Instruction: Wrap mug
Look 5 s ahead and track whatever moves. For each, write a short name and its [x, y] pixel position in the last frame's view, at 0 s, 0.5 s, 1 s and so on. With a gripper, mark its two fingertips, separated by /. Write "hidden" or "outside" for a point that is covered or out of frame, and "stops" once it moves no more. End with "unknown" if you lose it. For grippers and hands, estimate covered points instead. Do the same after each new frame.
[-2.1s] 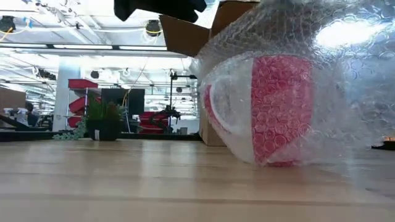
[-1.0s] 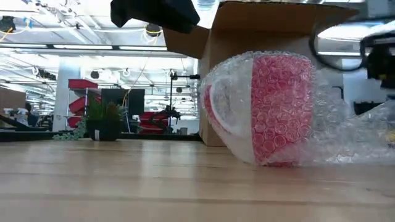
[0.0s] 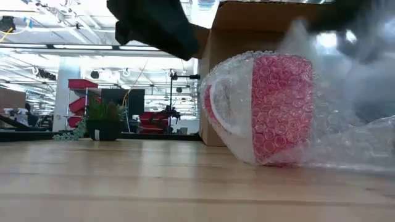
red and white mug: [265, 108] [265, 108] [265, 108] [265, 108] [265, 108] [265, 108] [246, 111] [223, 114] [204, 117] stops
clear bubble wrap sheet: [307, 100] [301, 93] [295, 86] [290, 81] [285, 81] [287, 85] [269, 84] [246, 82] [227, 80] stops
left gripper: [187, 60]/[197, 49] outside outside outside [193, 48]/[207, 35] [182, 53]/[190, 42] [173, 64]/[182, 54] [165, 76]/[177, 67] [158, 89]/[171, 80] [150, 106]/[160, 96] [141, 123]/[150, 112]
right gripper: [361, 62]/[372, 57] [318, 57]/[333, 54] [276, 52]/[295, 52] [249, 49]/[270, 51] [255, 49]/[276, 51] [301, 64]/[312, 62] [302, 52]/[311, 49] [290, 32]/[300, 29] [279, 16]/[289, 13] [272, 19]/[282, 17] [265, 22]/[274, 20]

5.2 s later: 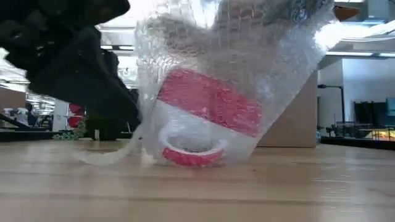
red and white mug: [206, 118] [215, 118] [238, 117] [239, 120] [226, 120] [226, 120] [226, 120] [223, 118] [217, 116] [214, 112] [220, 99]
clear bubble wrap sheet: [225, 78] [241, 76] [253, 80] [241, 113] [216, 122] [223, 115] [231, 109] [234, 105] [233, 103] [237, 101] [257, 101]
left gripper: [138, 130]/[146, 118] [163, 109]/[167, 101] [200, 112]/[205, 94] [201, 119]/[206, 111] [220, 144]/[226, 119] [228, 140]/[232, 122] [235, 136]/[238, 124] [232, 127]/[235, 118] [222, 115]/[225, 107] [213, 97]/[217, 89] [210, 56]/[214, 50]
right gripper: [262, 23]/[272, 22] [275, 30]/[284, 27] [262, 12]/[272, 11] [307, 80]/[315, 79] [264, 118]/[281, 124] [274, 93]/[287, 98] [284, 69]/[294, 73] [281, 73]/[290, 77] [270, 95]/[279, 101] [268, 103]/[277, 109] [306, 51]/[315, 55]

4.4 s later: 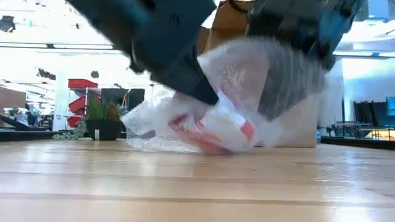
red and white mug: [213, 114] [219, 101] [220, 91] [194, 90] [105, 106] [105, 111] [107, 111] [109, 111] [116, 109] [139, 96] [167, 88]
clear bubble wrap sheet: [233, 101] [253, 101] [261, 99] [239, 97] [188, 100] [188, 104] [189, 105] [191, 105] [192, 106] [197, 104] [208, 103]
left gripper: [214, 105]/[218, 97] [211, 64]/[215, 58] [209, 40]/[213, 34] outside outside outside outside outside outside outside outside
right gripper: [260, 113]/[270, 120] [298, 62]/[308, 66] [322, 34]/[331, 35] [323, 39]/[333, 41] outside outside outside outside outside outside [225, 43]/[236, 57]

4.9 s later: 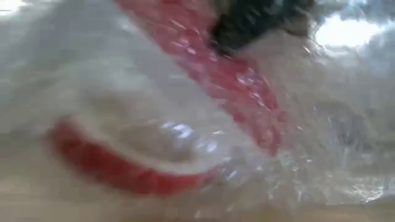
red and white mug: [157, 86] [206, 94] [254, 102] [264, 103] [264, 103] [268, 103] [274, 103] [279, 103] stops
clear bubble wrap sheet: [201, 103] [240, 104] [279, 105] [281, 104] [287, 100] [287, 97] [286, 94] [293, 95] [305, 100] [303, 102] [302, 102]
left gripper: outside outside [247, 44]/[256, 36] [174, 17]/[179, 9] [127, 48]/[134, 42] [155, 54]/[166, 48] [197, 50]/[213, 44] [229, 52]/[245, 45] [229, 42]/[243, 32] [213, 21]/[229, 8] [208, 36]/[225, 24]
right gripper: [213, 38]/[223, 54] [275, 61]/[285, 67] [336, 84]/[346, 80] [341, 95]/[351, 92] [320, 51]/[329, 50] outside outside outside [312, 7]/[323, 10] outside [362, 26]/[375, 24]

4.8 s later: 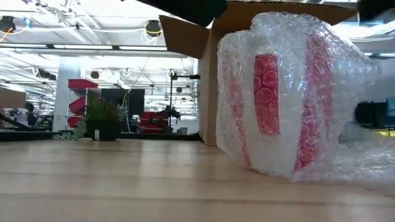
red and white mug: [281, 104] [282, 104] [282, 104] [283, 104] [291, 104] [294, 104] stops
clear bubble wrap sheet: [301, 102] [304, 103] [307, 103] [312, 97] [318, 96] [311, 93] [295, 90] [287, 88] [287, 91] [289, 92] [292, 94]
left gripper: [206, 27]/[223, 12] [212, 51]/[229, 41] [218, 75]/[236, 70] [226, 86]/[243, 83] [235, 86]/[251, 84] outside outside [208, 28]/[225, 13] [202, 44]/[219, 28] [189, 65]/[203, 52] [153, 73]/[160, 67]
right gripper: [362, 22]/[375, 17] [362, 33]/[374, 33] [362, 44]/[374, 49] [310, 25]/[323, 30] [275, 25]/[289, 30] [265, 27]/[279, 30] [272, 30]/[287, 31] [284, 38]/[299, 38] [284, 36]/[299, 36] outside [291, 49]/[307, 49]

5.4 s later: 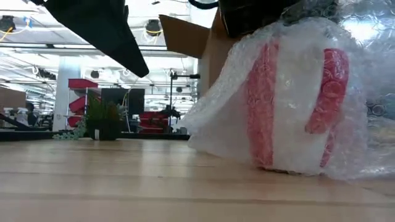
red and white mug: [295, 104] [291, 106] [289, 107] [288, 107] [288, 107] [287, 107] [285, 107] [292, 106] [285, 106] [285, 106] [293, 107]
clear bubble wrap sheet: [300, 99] [298, 97] [298, 101] [299, 102] [300, 100] [302, 104] [301, 103] [314, 104] [310, 101] [311, 100] [317, 100]
left gripper: [141, 77]/[148, 72] [141, 75]/[148, 70] [140, 74]/[147, 68] [141, 74]/[148, 68] [141, 74]/[149, 68] [142, 73]/[150, 67] [143, 73]/[151, 66] [144, 72]/[152, 64] stops
right gripper: [272, 71]/[287, 71] outside outside [281, 47]/[295, 47] [278, 28]/[297, 28] [274, 72]/[293, 71] [264, 35]/[292, 32] [278, 83]/[296, 83] [272, 65]/[289, 64] [271, 46]/[289, 43] [277, 26]/[302, 18]

